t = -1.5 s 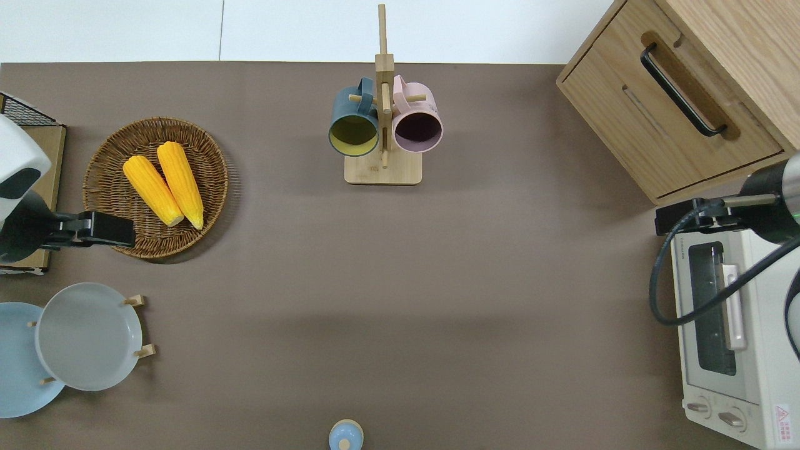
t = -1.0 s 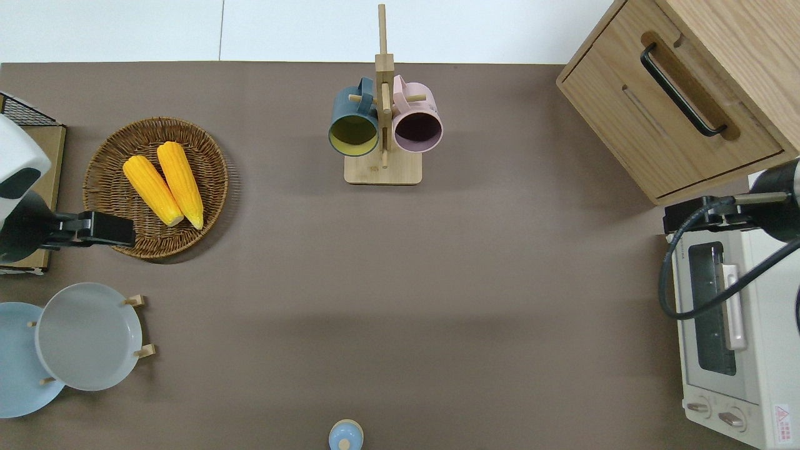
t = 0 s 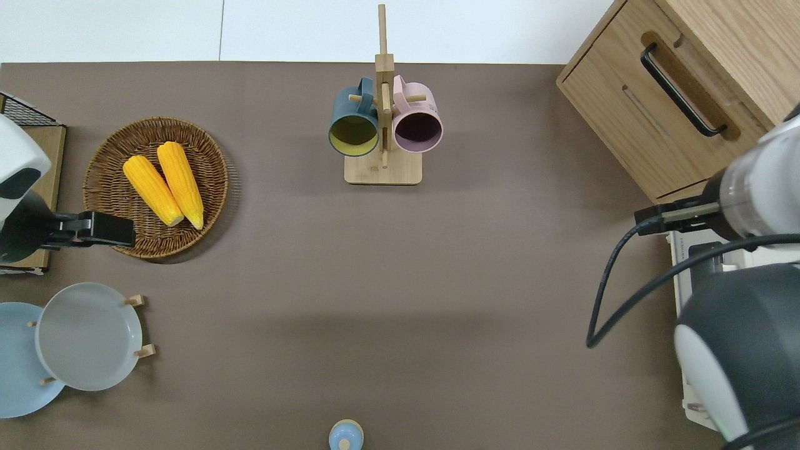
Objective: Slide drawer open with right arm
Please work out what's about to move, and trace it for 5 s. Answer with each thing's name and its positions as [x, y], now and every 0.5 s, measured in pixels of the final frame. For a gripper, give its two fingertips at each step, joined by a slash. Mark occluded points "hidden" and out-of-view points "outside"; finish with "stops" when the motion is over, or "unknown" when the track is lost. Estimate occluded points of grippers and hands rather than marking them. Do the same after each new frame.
wooden drawer with black handle: [765, 40] [765, 40] [765, 40] [765, 40] [765, 40] [765, 40] [765, 40] [765, 40] [765, 40] [759, 44] [741, 56]
robot's right gripper: [732, 211]/[654, 224] [712, 187]/[638, 211] [704, 160]/[637, 192] [679, 132]/[628, 166] [679, 117]/[631, 147] [683, 100]/[639, 128] [700, 80]/[655, 110] [704, 77]/[667, 101] [690, 82]/[676, 91] [683, 86]/[674, 91] [662, 100]/[654, 105]

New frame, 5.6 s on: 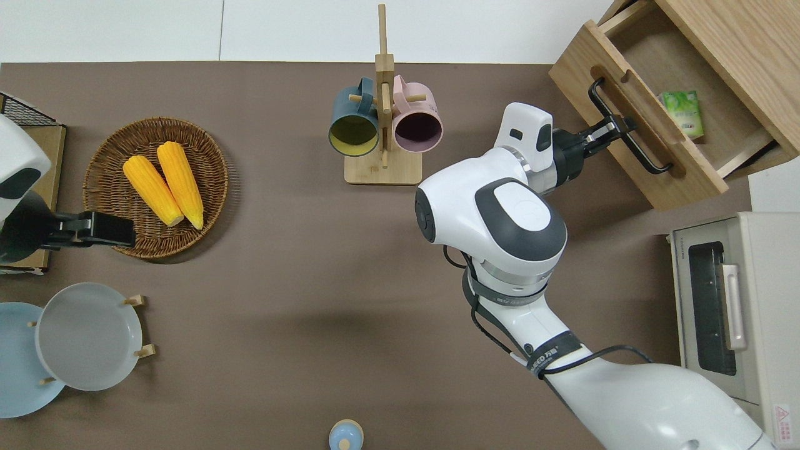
wooden drawer with black handle: [714, 76] [691, 92] [668, 109] [654, 119] [640, 129] [629, 138] stops
small green carton: [681, 115] [660, 130] [638, 145] [625, 155] [612, 166] [601, 174] stops
robot's right gripper: [630, 123]/[622, 128] [606, 141]/[598, 145] [582, 157]/[575, 162] [556, 177]/[549, 181] [543, 187]/[536, 191] [543, 186]/[523, 196] [563, 176]/[522, 196] [562, 176]/[520, 195] [584, 192]/[523, 206] [624, 213]/[547, 214] [693, 237]/[618, 226]

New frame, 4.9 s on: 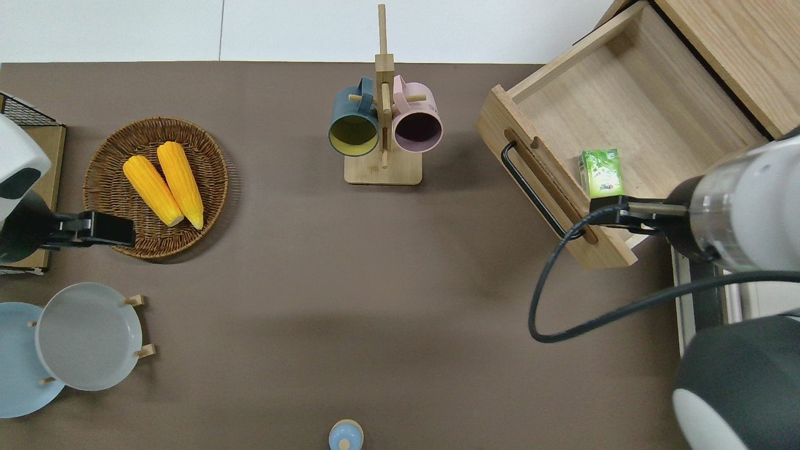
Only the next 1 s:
robot's right gripper: [681, 229]/[605, 218] [687, 252]/[615, 239] [717, 246]/[650, 228]

